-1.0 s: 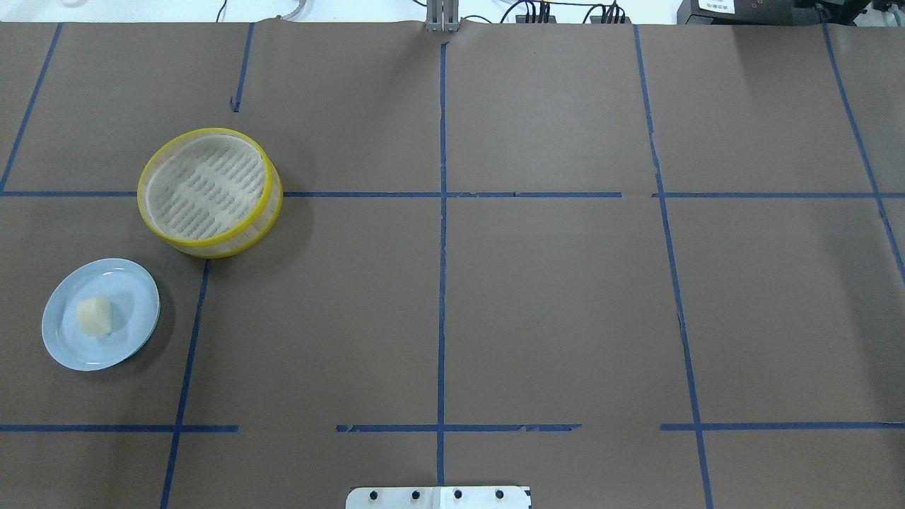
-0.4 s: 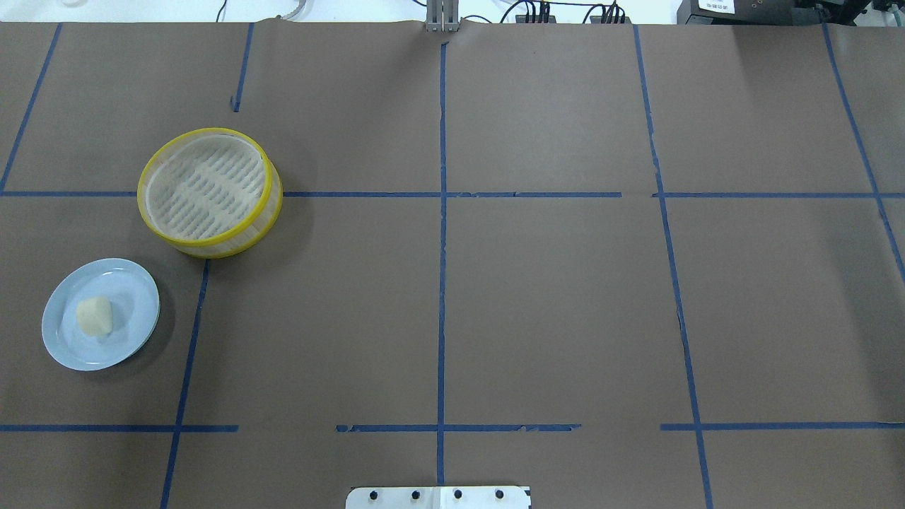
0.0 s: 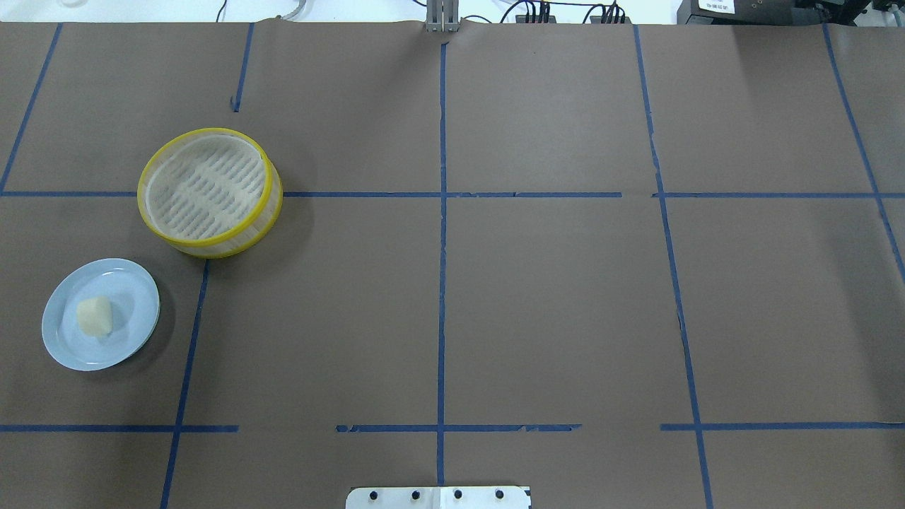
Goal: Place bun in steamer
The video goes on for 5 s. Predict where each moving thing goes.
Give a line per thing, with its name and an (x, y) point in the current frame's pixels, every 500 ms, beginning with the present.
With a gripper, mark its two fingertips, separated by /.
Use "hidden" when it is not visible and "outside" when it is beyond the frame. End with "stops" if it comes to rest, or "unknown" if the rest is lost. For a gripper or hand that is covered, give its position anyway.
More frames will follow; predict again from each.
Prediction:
white bun: (95, 315) (95, 315) (95, 315) (95, 315) (95, 315) (107, 291) (132, 241) (158, 192) (183, 171) hidden hidden
robot's left gripper: outside outside outside/(48, 257) (50, 304)/(101, 286) (71, 325)/(123, 308) (87, 325)/(120, 314) (101, 305)/(112, 301) (122, 216)/(133, 211) (186, 174)/(197, 171) (191, 199)/(204, 198) (201, 208)/(218, 208)

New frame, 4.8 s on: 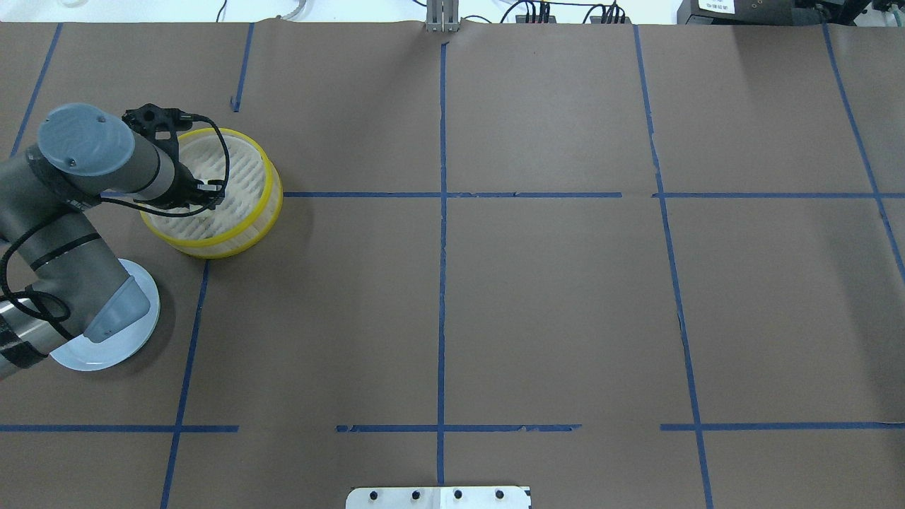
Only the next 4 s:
robot's left gripper: (194, 204)/(210, 203) (204, 209)/(224, 208) (195, 206)/(237, 205) (185, 189)/(238, 188) (167, 162)/(224, 160) (32, 140)/(96, 144) outside outside outside

